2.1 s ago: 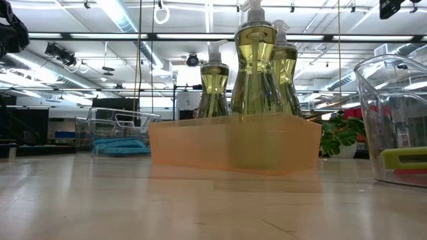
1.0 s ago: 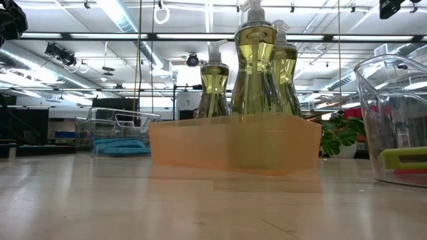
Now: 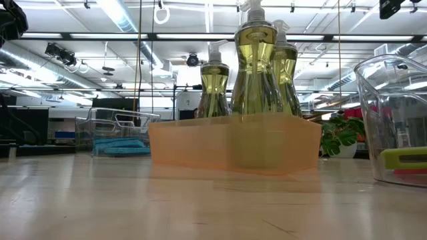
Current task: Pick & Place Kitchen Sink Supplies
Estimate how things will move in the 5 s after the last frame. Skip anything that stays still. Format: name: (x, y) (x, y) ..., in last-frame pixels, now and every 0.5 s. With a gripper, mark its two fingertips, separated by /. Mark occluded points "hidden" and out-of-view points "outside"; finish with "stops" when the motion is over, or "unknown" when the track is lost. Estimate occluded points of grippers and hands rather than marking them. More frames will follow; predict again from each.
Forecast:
yellow soap pump bottle: hidden hidden hidden hidden hidden (53, 0) (137, 0) (151, 9) (166, 19) (176, 29) (182, 39)

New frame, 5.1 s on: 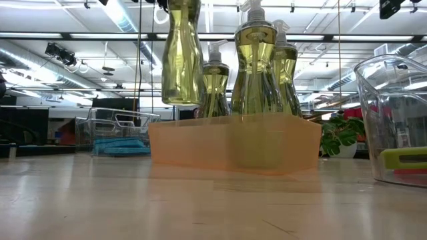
yellow soap pump bottle: (183, 41) (185, 45) (189, 39) (187, 48) (184, 61) (181, 74) (179, 82) (179, 87) (180, 91) (181, 94) (182, 97)
robot's left gripper: outside outside outside outside (192, 4)/outside (189, 16)/(183, 11) (187, 22)/(181, 17) (190, 32)/(183, 26) (191, 31)/(183, 25) (191, 33)/(183, 26) (194, 36)/(183, 26)

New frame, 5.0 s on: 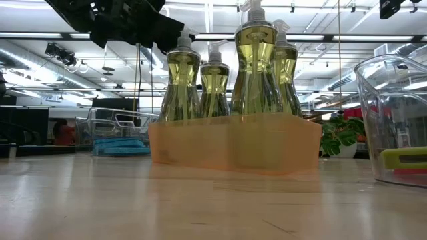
robot's left gripper: (194, 36)/(183, 26) (197, 43)/(185, 29) (186, 37)/(174, 21) (166, 18)/outside (145, 29)/(131, 12) (111, 31)/(106, 28) (101, 44)/(100, 43) (95, 36)/(95, 36) (88, 38)/(88, 38) (92, 44)/(91, 44) (94, 47)/(94, 47)

